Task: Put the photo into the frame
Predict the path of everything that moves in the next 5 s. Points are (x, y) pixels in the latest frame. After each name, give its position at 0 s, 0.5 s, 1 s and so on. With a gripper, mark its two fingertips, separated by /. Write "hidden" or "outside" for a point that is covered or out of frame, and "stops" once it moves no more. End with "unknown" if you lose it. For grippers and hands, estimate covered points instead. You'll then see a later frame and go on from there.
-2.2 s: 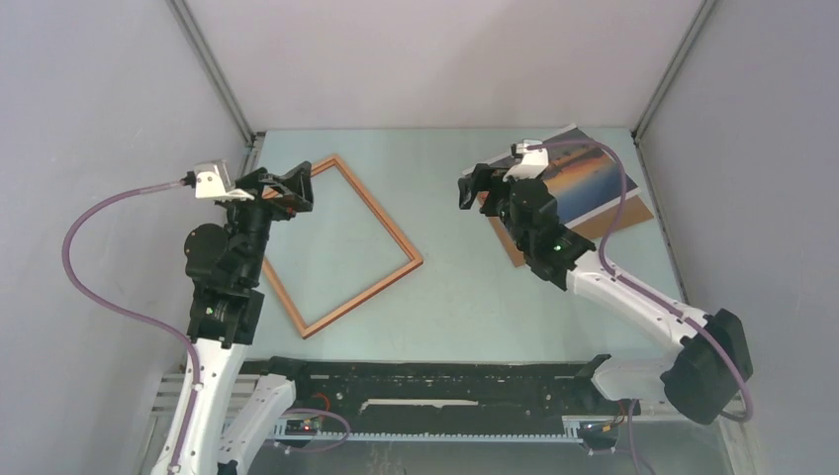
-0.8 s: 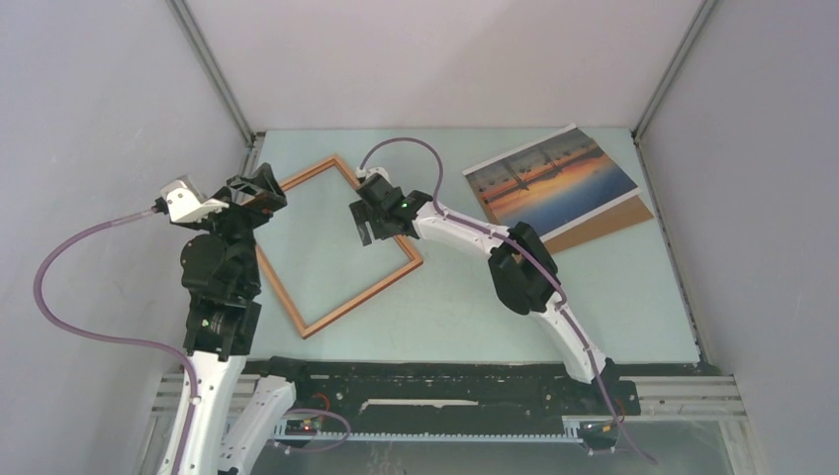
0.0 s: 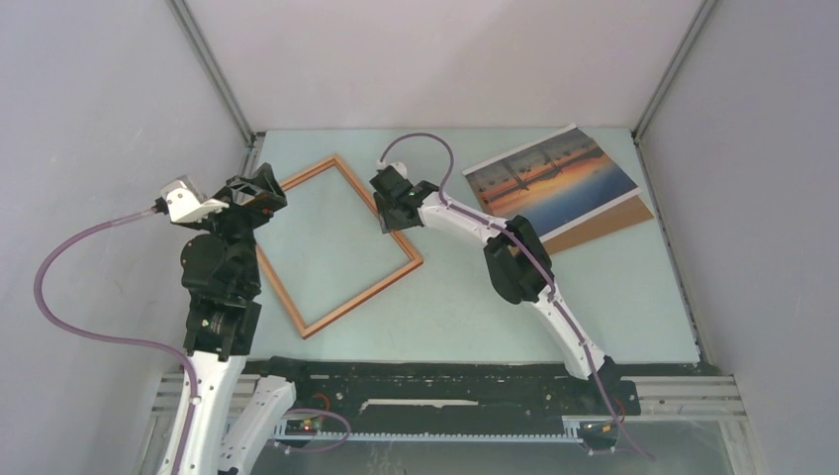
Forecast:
wooden picture frame: (324, 239) (329, 223) (341, 217) (363, 227) (372, 232) stops
robot's left gripper: (229, 184)/(265, 163) (228, 184)/(264, 163) (226, 185)/(262, 164) (229, 186)/(264, 165) (232, 185)/(267, 164) (235, 186)/(270, 166) (258, 183)/(294, 169) (290, 179)/(327, 170) (293, 179)/(330, 171) (313, 183)/(347, 173) (387, 173)/(418, 164)
robot's right gripper: (390, 228)/(406, 224) (396, 227)/(399, 227) (408, 231)/(408, 231) (434, 256)/(434, 256) (429, 258)/(450, 257) (456, 214)/(485, 216) (486, 201)/(516, 210) (486, 209)/(514, 219) (487, 223)/(513, 233) (501, 236)/(531, 248) (528, 192)/(554, 211)

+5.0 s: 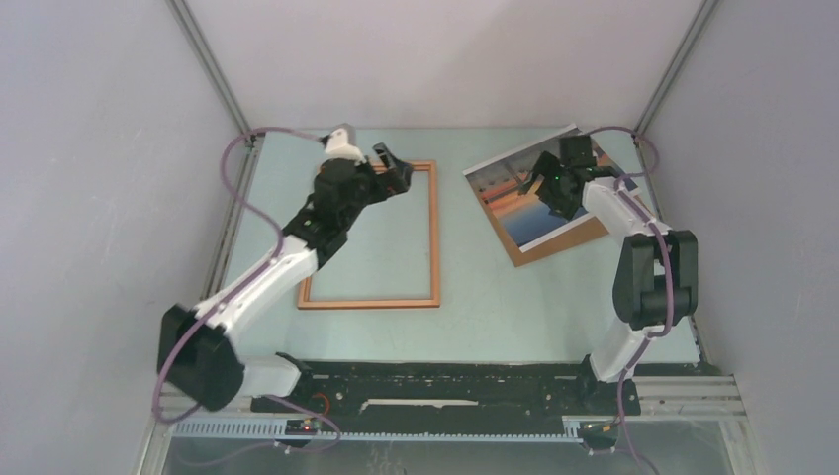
robot's left gripper: (378, 176)/(410, 166) (486, 164)/(515, 164) (529, 192)/(554, 189) (530, 213)/(550, 198) (526, 215)/(545, 197) (519, 215)/(539, 197) (519, 215)/(539, 197) (518, 215)/(538, 199) (509, 204)/(535, 195) (501, 189)/(530, 184) (491, 196)/(520, 191)
robot's right gripper: (523, 194)/(550, 211) (584, 163)/(602, 186) (613, 162)/(626, 187) (609, 154)/(621, 179) (619, 171)/(634, 195) (630, 177)/(650, 199) (634, 176)/(659, 195) (627, 180)/(652, 198) (623, 185)/(645, 204) (617, 200)/(639, 221) (601, 220)/(625, 241)

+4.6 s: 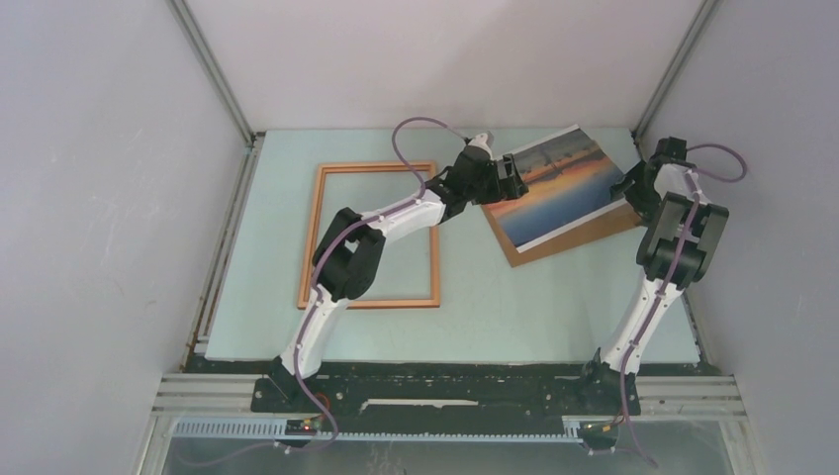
sunset photo: (548, 185) (545, 191) (543, 194) (543, 194) (543, 194) (542, 194) (537, 193) (532, 192) (527, 190) (520, 188) (519, 188)
brown backing board: (554, 199) (545, 206) (539, 210) (539, 210) (539, 210) (538, 210) (533, 209) (526, 207) (520, 205) (513, 202) (513, 202)
clear plastic sheet: (548, 185) (545, 191) (543, 194) (543, 194) (543, 194) (542, 194) (537, 193) (532, 192) (527, 190) (520, 188) (519, 188)
robot's left gripper: (497, 193)/(526, 188) (489, 195)/(519, 191) (493, 194)/(523, 193) (487, 209)/(514, 200) (488, 210)/(513, 198) (488, 210)/(513, 198) (486, 208)/(512, 198) (498, 179)/(526, 178) (498, 176)/(526, 179) (498, 180)/(526, 185) (525, 191)/(548, 214)
robot's right gripper: (615, 204)/(638, 226) (589, 228)/(614, 249) (612, 216)/(628, 244) (624, 218)/(633, 245) (622, 223)/(631, 250) (618, 223)/(627, 249) (613, 221)/(619, 246) (606, 220)/(609, 245) (605, 207)/(605, 231) (597, 202)/(596, 223) (597, 194)/(595, 216)

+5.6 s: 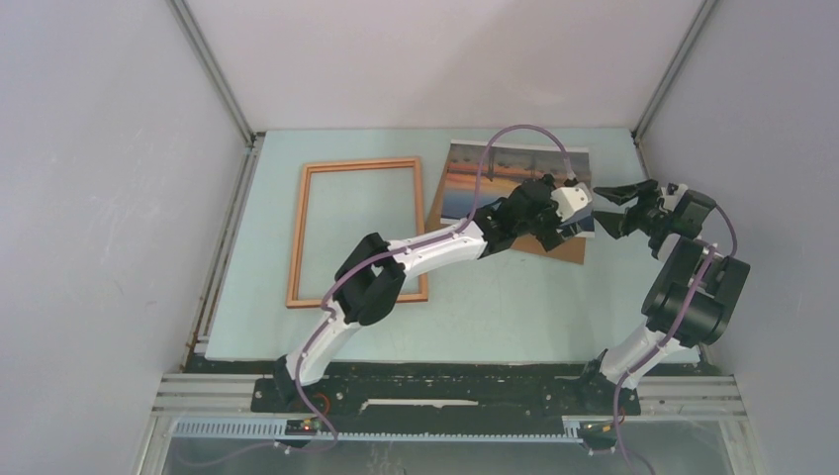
robot's left gripper: (549, 199)/(567, 230) (544, 208)/(565, 236) (482, 164)/(510, 166) (472, 192)/(493, 177) (470, 194)/(487, 174) (470, 195)/(487, 174) (470, 195)/(488, 174) (470, 195)/(488, 175) (471, 195)/(489, 176) (472, 198)/(493, 184) (443, 144)/(469, 139)
robot's right gripper: (594, 189)/(591, 210) (599, 195)/(596, 217) (597, 214)/(597, 237) (602, 217)/(606, 241) (591, 219)/(595, 242) (585, 223)/(588, 243) (588, 213)/(588, 230) (580, 212)/(578, 226) (575, 209)/(574, 219) (568, 215)/(568, 215) (584, 193)/(584, 193)

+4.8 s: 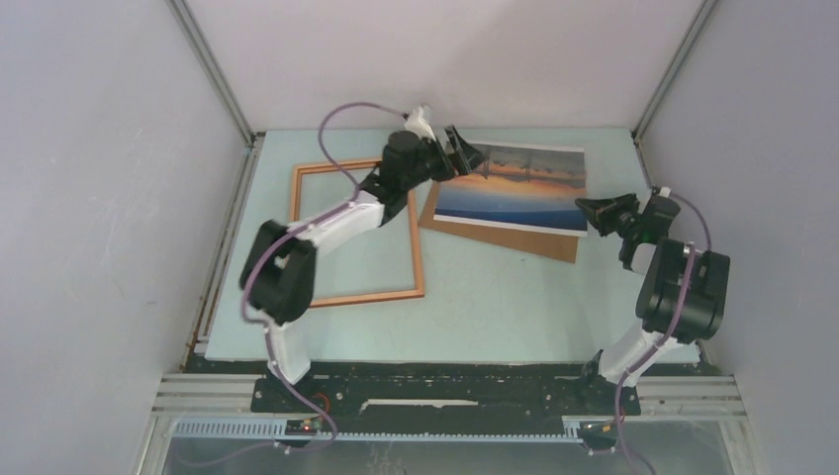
clear plastic sheet: (515, 182) (529, 170) (510, 164) (482, 186) (457, 213) (447, 229) (452, 229) (445, 228) (442, 223) (439, 220) (435, 219)
robot's left gripper: (461, 161)/(486, 155) (406, 186)/(434, 181) (372, 196)/(402, 196) (362, 173)/(389, 187) (364, 162)/(387, 182) (372, 161)/(383, 187) (383, 178)/(384, 191) (383, 187)/(383, 195) (381, 192)/(381, 194) (380, 192)/(380, 192) (378, 183)/(378, 183)
robot's right gripper: (578, 200)/(578, 200) (593, 177)/(593, 177) (553, 185)/(553, 185) (517, 221)/(517, 221) (504, 239)/(504, 239) (501, 245)/(501, 245) (500, 246)/(500, 246) (501, 242)/(501, 242) (503, 233)/(503, 233) (500, 233)/(508, 217) (498, 225)/(503, 216)

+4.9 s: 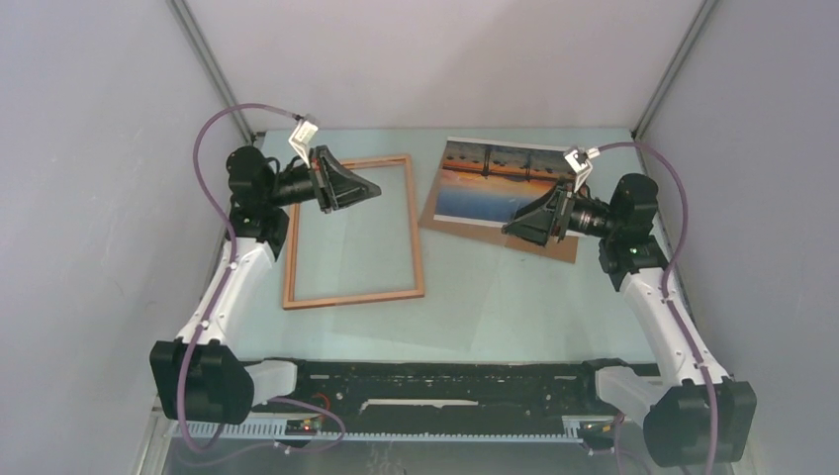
clear plastic sheet: (438, 219) (427, 220) (411, 222) (403, 224) (403, 226) (411, 228) (416, 226) (424, 229) (426, 225) (421, 226) (402, 225)
robot's left gripper: (379, 189)/(379, 189) (374, 179)/(374, 179) (361, 170)/(361, 170) (354, 161)/(354, 161) (348, 152)/(348, 152) (347, 148)/(347, 148) (351, 164)/(354, 163) (359, 190)/(364, 183) (365, 201)/(368, 196) (362, 206)/(363, 205) (347, 208)/(347, 208)
robot's right gripper: (502, 227)/(508, 216) (505, 209)/(511, 210) (481, 234)/(481, 230) (469, 237)/(466, 231) (469, 243)/(464, 236) (479, 240)/(479, 240) (488, 222)/(488, 222) (491, 209)/(491, 209) (491, 196)/(491, 196) (485, 198)/(485, 198) (469, 203)/(468, 204)

